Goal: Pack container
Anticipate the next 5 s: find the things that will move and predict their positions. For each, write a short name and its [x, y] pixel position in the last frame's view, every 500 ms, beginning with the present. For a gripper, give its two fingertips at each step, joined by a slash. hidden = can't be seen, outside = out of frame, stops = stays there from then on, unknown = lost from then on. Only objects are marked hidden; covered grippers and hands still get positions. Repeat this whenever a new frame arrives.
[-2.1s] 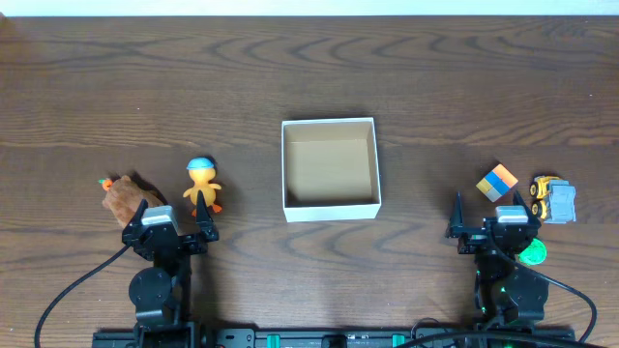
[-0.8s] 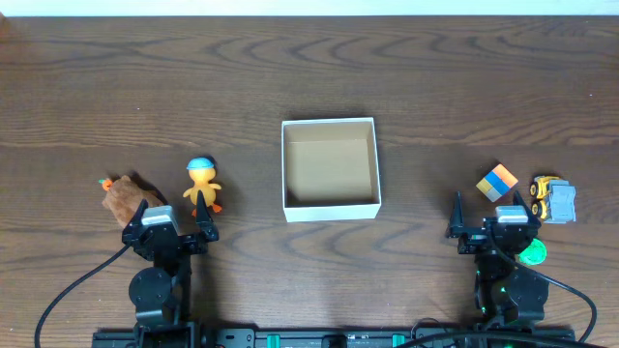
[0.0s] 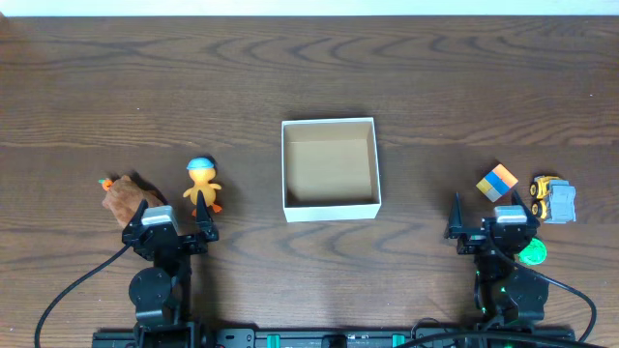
robot's left gripper: [146, 201]/[198, 194] [155, 211]/[202, 200] [147, 211]/[196, 194] [151, 216]/[199, 198] stops
robot's right gripper: [457, 194]/[511, 193] [456, 196]/[507, 197] [480, 186]/[536, 195] [553, 158]/[608, 175] [552, 175]/[600, 186] [542, 194]/[589, 203] [537, 200]/[583, 207] [541, 196]/[579, 202] [546, 197]/[574, 202] stops

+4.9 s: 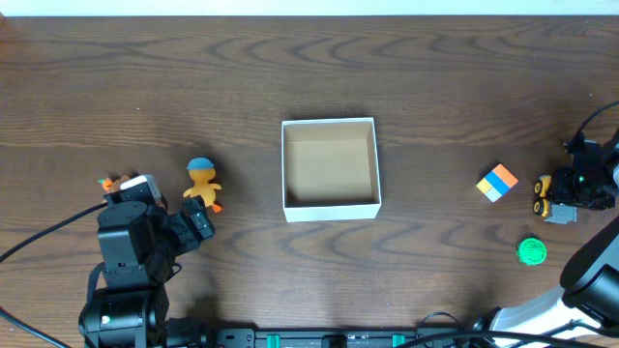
white cardboard box: [331, 169] [331, 169] [331, 169] [331, 169] [335, 170] [341, 170] [345, 171] [351, 171] stops
yellow and grey toy truck: [556, 199] [563, 189] [451, 147] [373, 149] [357, 161] stops
robot's right gripper: [550, 197]/[571, 201] [556, 184]/[578, 190] [464, 122]/[488, 122] [346, 163]/[368, 160] [348, 155]/[369, 156] [348, 158]/[368, 159] [333, 153]/[379, 154] [420, 119]/[474, 128] [495, 165]/[536, 194] [476, 173]/[513, 200] [481, 174]/[508, 193]

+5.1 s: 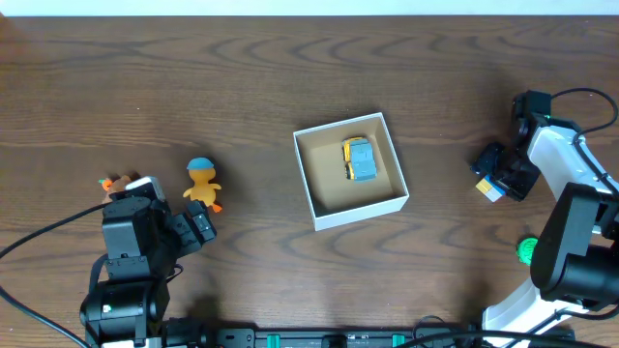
white cardboard box: [351, 171] [351, 171] [351, 171] [351, 171] [351, 171] [351, 171] [351, 171] [351, 171] [347, 171] [339, 170] [334, 170]
multicoloured puzzle cube: [496, 183] [494, 181] [489, 179] hidden hidden hidden hidden [326, 159] [324, 157] [319, 155] [318, 154]
robot's right gripper: [482, 175]/[507, 192] [485, 176]/[504, 190] [480, 175]/[500, 185] [375, 138]/[400, 132] [316, 168]/[336, 160] [315, 161]/[343, 152] [315, 162]/[346, 153] [429, 138]/[450, 142] [418, 192]/[437, 194] [383, 199]/[403, 197] [418, 185]/[452, 187]

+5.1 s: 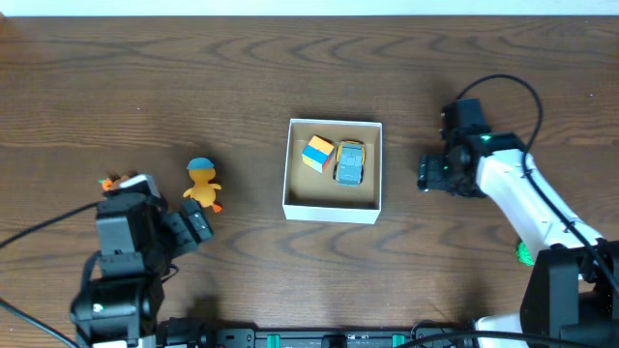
brown plush animal: [131, 202] [132, 204] [133, 207] [162, 204] [232, 191] [302, 178] [347, 175] [348, 184] [340, 189] stops
robot's left gripper: [148, 225]/[197, 205] [94, 216]/[137, 181] [110, 227]/[145, 194] [132, 221]/[146, 207] [132, 179]/[148, 167] [255, 145]/[273, 155] [330, 174]/[339, 188] [325, 168]/[347, 203] [307, 148]/[336, 188] [301, 144]/[319, 159] [323, 177]/[331, 183]
robot's right gripper: [427, 180]/[464, 185] [442, 178]/[479, 188] stops

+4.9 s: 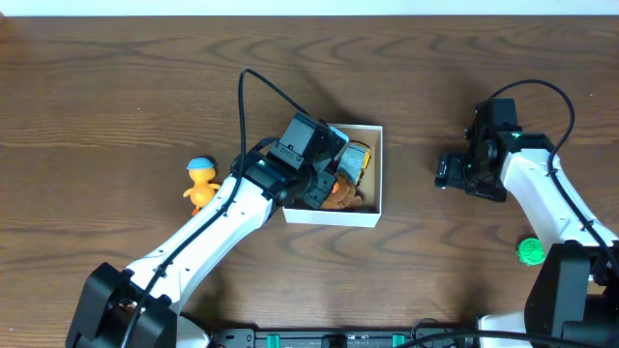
brown plush animal: [336, 191] hidden hidden [340, 192] [341, 193] [347, 194] [350, 194] [350, 194] [343, 192] stops
robot's left gripper: [320, 175]/[327, 181] [344, 197]/[352, 203] [349, 201]/[358, 207] [338, 175]/[347, 182] [324, 178]/[333, 183] [347, 192]/[350, 193] [351, 195]/[353, 196] [337, 186]/[357, 198] [320, 161]/[345, 175] [193, 152]/[246, 152] [168, 180]/[213, 169]

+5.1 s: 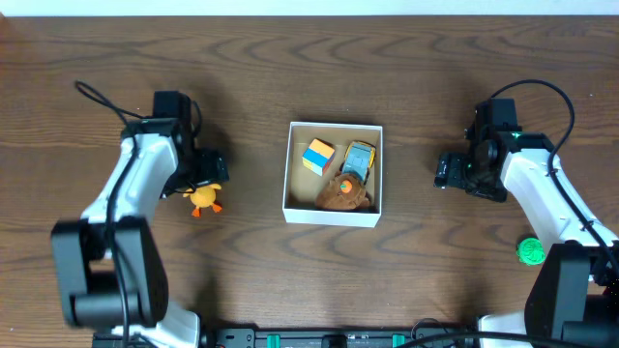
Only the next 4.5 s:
yellow duck with blue cap: [202, 187] [204, 174] [205, 160] [245, 170] [285, 180] [309, 186] stops
robot's left gripper: [173, 186]/[217, 176] [199, 198]/[213, 194] [204, 176]/[208, 175] [291, 163]/[291, 164] [296, 178]/[320, 197] [284, 148]/[314, 169] [166, 152]/[213, 148] [149, 169]/[192, 155] stops
robot's right gripper: [441, 180]/[479, 190] [441, 180]/[479, 190] [441, 180]/[479, 190] [441, 180]/[479, 190] [441, 180]/[479, 190] [441, 180]/[479, 190] [500, 158]/[544, 187] [545, 205]/[577, 247] [524, 226]/[549, 268] [520, 236]/[542, 275]

